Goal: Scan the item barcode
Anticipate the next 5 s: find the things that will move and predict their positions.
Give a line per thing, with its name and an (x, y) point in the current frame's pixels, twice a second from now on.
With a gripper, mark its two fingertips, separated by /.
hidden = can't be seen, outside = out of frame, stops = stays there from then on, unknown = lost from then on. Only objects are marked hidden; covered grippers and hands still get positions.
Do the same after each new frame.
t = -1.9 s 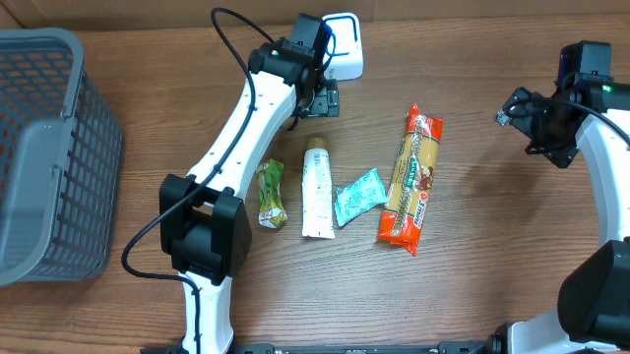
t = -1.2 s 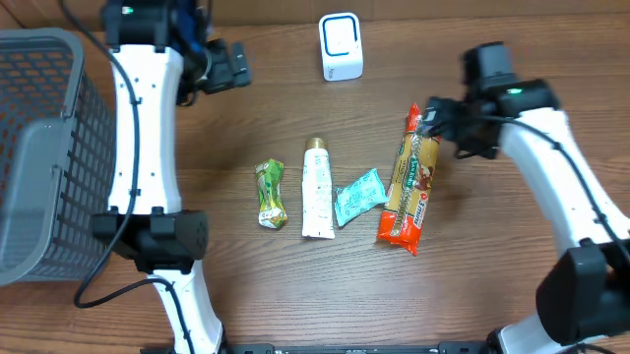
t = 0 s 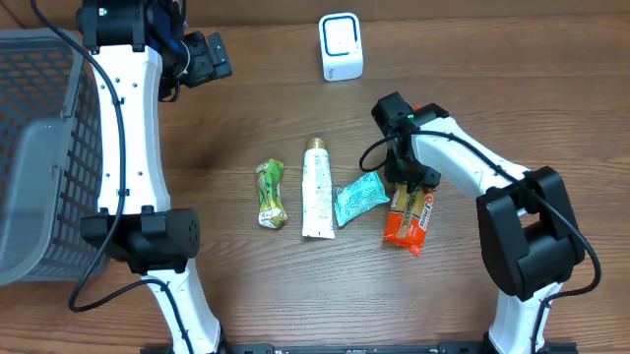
orange spaghetti pack: (415, 180) (419, 188) (409, 186) (407, 190) (407, 191) (410, 191) (414, 192) (390, 160) (366, 129) (358, 91) (365, 75)
teal packet: (360, 198) (360, 198) (352, 198) (346, 198) stops
right gripper: (396, 183)/(427, 188) (402, 187)/(429, 190) (405, 183)/(419, 187) (419, 179)/(427, 185) (437, 158)/(460, 171) (390, 192)/(431, 202) (404, 205)/(429, 207) (382, 182)/(399, 185) (361, 159)/(368, 162) (348, 125)/(355, 130) (366, 96)/(379, 98)

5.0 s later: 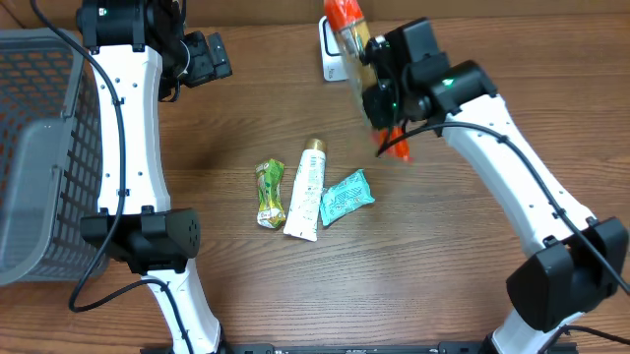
orange spaghetti pack: (365, 75) (386, 15) (380, 28) (377, 33) (385, 29) (428, 39) (514, 107) (548, 148) (540, 164) stops
right gripper: (366, 96)/(379, 98) (386, 20)/(400, 26) (387, 31)/(401, 32) (388, 37)/(402, 33) (394, 31)/(409, 29) (424, 37)/(436, 44) (495, 104)/(500, 117) (523, 144)/(524, 160) (512, 122)/(527, 151) (372, 144)/(386, 149) (353, 164)/(369, 171)

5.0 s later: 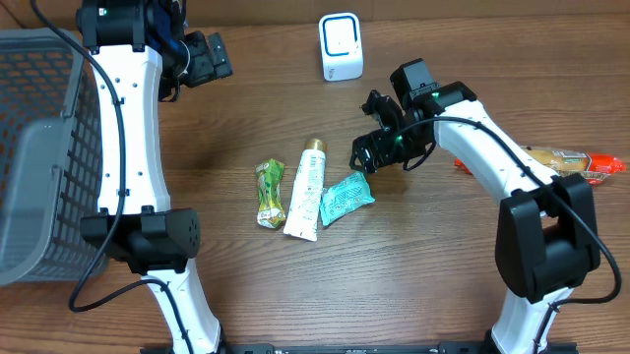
teal packet: (346, 198) (354, 198) (362, 198) (371, 197) (384, 192) (395, 189) (395, 191) (391, 192) (394, 187) (397, 183) (399, 180)
right gripper: (353, 164)/(369, 171) (363, 173)/(376, 178) (373, 182)/(384, 185) (382, 182)/(391, 182) (390, 168)/(399, 166) (388, 164)/(400, 162) (384, 182)/(403, 182) (366, 190)/(399, 189) (384, 175)/(411, 176) (402, 160)/(423, 163) (403, 162)/(422, 165)

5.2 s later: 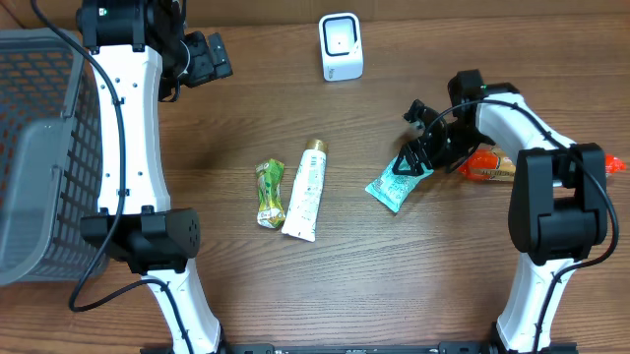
teal packet: (399, 180) (385, 144) (372, 109) (400, 88) (393, 70) (381, 31) (368, 4) (355, 5) (352, 19) (352, 16) hidden
right gripper: (396, 170)/(415, 173) (391, 137)/(404, 141) (387, 103)/(393, 108) (418, 84)/(424, 88) (409, 69)/(415, 74) (388, 34)/(395, 37) (369, 10)/(377, 12) (355, 10)/(363, 12) (351, 22)/(359, 24) (352, 19)/(359, 21) (369, 23)/(377, 26)

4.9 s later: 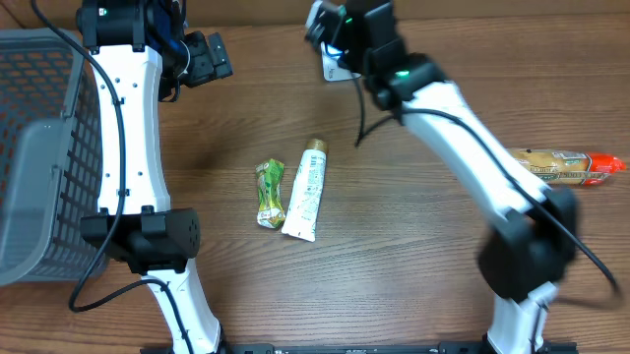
teal packet: hidden (472, 57) (514, 116) stops
white tube with gold cap: (306, 192) (306, 192) (306, 192) (306, 192) (306, 192) (306, 192) (320, 192) (338, 192) (356, 193) (356, 185) (356, 177)
right gripper: (352, 18)/(360, 20) (479, 61)/(484, 67) (518, 116)/(522, 124) (499, 90)/(522, 122) (375, 133)/(407, 150) (312, 188)/(339, 197) (319, 196)/(339, 203) (338, 194)/(353, 200) (356, 191)/(366, 196) (356, 185)/(366, 190) (356, 180)/(365, 184)

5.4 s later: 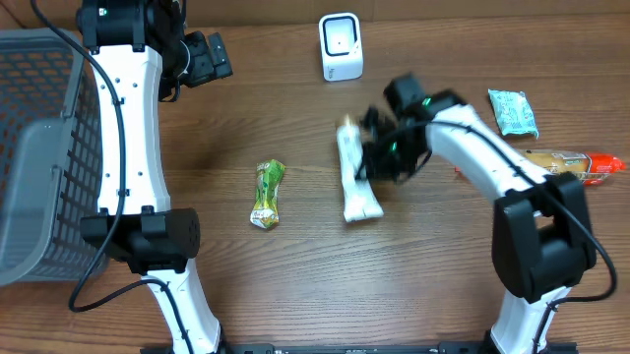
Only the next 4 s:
white tube with gold cap: (355, 170) (361, 88) (367, 61) (360, 26) (376, 16) (374, 21) (368, 42) (458, 46) (521, 97)
right gripper: (356, 175)/(364, 179) (363, 109)/(370, 114) (369, 85)/(376, 90) (364, 40)/(372, 48) (381, 21)/(389, 30) (382, 26)/(390, 34) (375, 43)/(384, 53) (448, 58)/(454, 68) (502, 103)/(506, 113)

